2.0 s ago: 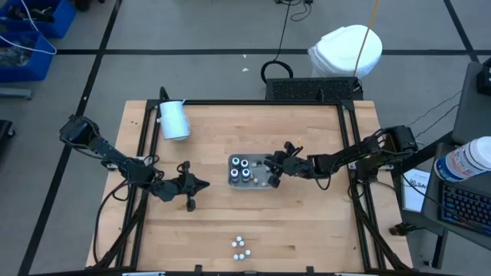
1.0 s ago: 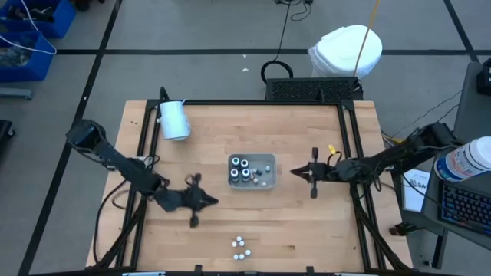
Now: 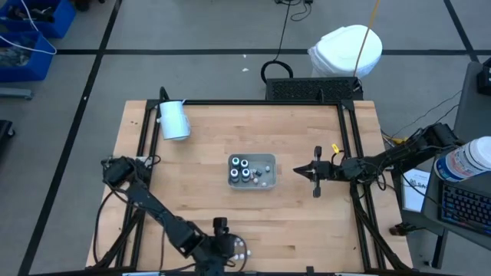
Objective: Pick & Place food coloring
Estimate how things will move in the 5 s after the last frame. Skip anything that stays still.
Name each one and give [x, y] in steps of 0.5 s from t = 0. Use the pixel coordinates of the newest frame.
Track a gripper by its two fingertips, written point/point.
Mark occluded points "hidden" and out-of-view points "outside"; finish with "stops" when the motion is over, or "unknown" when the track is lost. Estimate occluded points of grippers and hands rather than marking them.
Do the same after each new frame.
robot's left gripper: [237, 238]/[236, 254] [234, 235]/[234, 249] [235, 236]/[235, 250] [234, 237]/[233, 251] [237, 236]/[237, 250] [237, 237]/[236, 250] [236, 244]/[235, 248] [230, 232]/[230, 237] [258, 193]/[258, 199] [267, 176]/[267, 181] [266, 169]/[267, 173]

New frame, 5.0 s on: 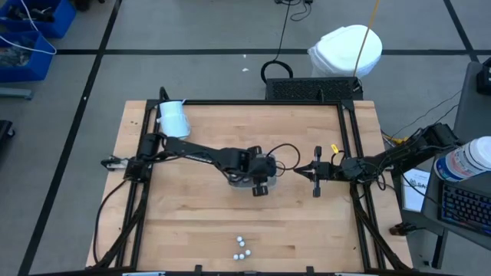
robot's left gripper: [266, 169]/[267, 173] [263, 169]/[263, 173] [264, 170]/[264, 175] [264, 172]/[264, 179] [266, 167]/[265, 180] [223, 191]/[223, 192] [214, 189]/[214, 189] [211, 184]/[211, 185] [207, 179]/[207, 180] [201, 189]/[201, 190] [192, 182]/[192, 182]

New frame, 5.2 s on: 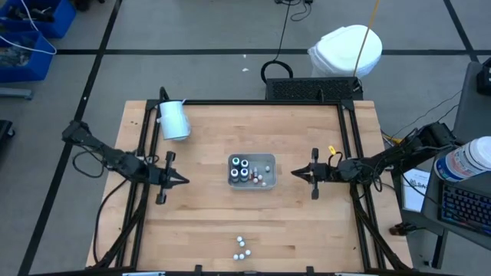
purple food coloring bottle with white cap: [248, 252] [248, 252] [248, 252] hidden [248, 252] [248, 252] [248, 252] [248, 252] [248, 252] [249, 248] [261, 212]
robot's left gripper: [191, 183]/[191, 183] [194, 172]/[194, 174] [194, 170]/[194, 172] stops
robot's right gripper: [291, 172]/[291, 172] [284, 180]/[284, 180] [249, 221]/[249, 221] [242, 253]/[241, 243] [249, 262]/[247, 253] [248, 257]/[248, 248] [248, 258]/[247, 249] [247, 257]/[246, 248] [246, 255]/[246, 251] [248, 253]/[248, 250] [261, 212]/[261, 209]

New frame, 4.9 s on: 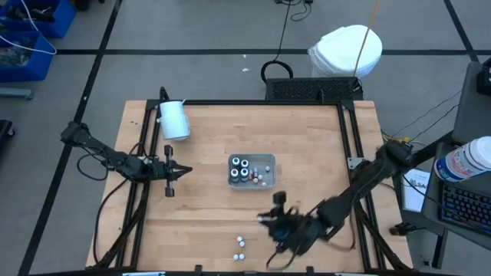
purple food coloring bottle with white cap: [260, 219] [267, 173] [262, 170] [260, 168] [254, 169] stops
robot's right gripper: [258, 219]/[258, 216] [265, 173]/[266, 170] [259, 170]/[260, 167] [257, 168]/[257, 165] [250, 170]/[250, 167] [250, 168]/[251, 165] [251, 168]/[252, 166] [251, 168]/[252, 166] [251, 169]/[252, 164] [250, 167]/[252, 162] [273, 166]/[273, 166]

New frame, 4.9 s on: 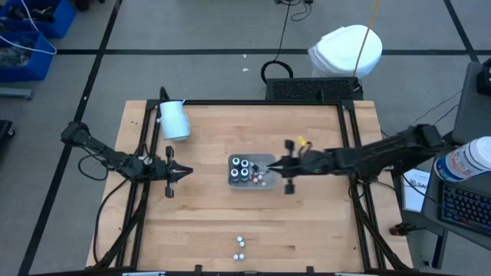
robot's left gripper: [194, 170]/[194, 172] [194, 166]/[194, 168] [194, 166]/[194, 168] [203, 181]/[203, 182] [236, 238]/[235, 240] [240, 254]/[237, 268] [242, 256]/[239, 272] [240, 253]/[240, 269] [237, 251]/[237, 266] stops
robot's right gripper: [266, 167]/[266, 166] [288, 159]/[288, 159] [298, 158]/[298, 158] [302, 160]/[302, 160] stops

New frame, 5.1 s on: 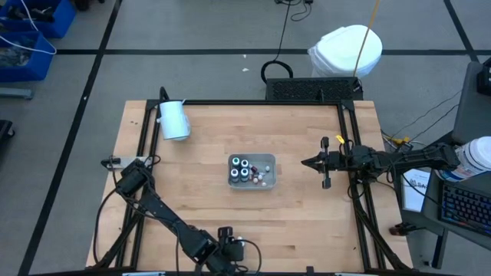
robot's left gripper: [238, 250]/[238, 265] [238, 253]/[238, 264] [238, 251]/[238, 264] [238, 251]/[238, 264] [238, 254]/[237, 262] [237, 257]/[237, 263] [240, 248]/[239, 254] [265, 180]/[265, 186] [270, 166]/[271, 170] [263, 163]/[265, 168] [261, 164]/[263, 169]

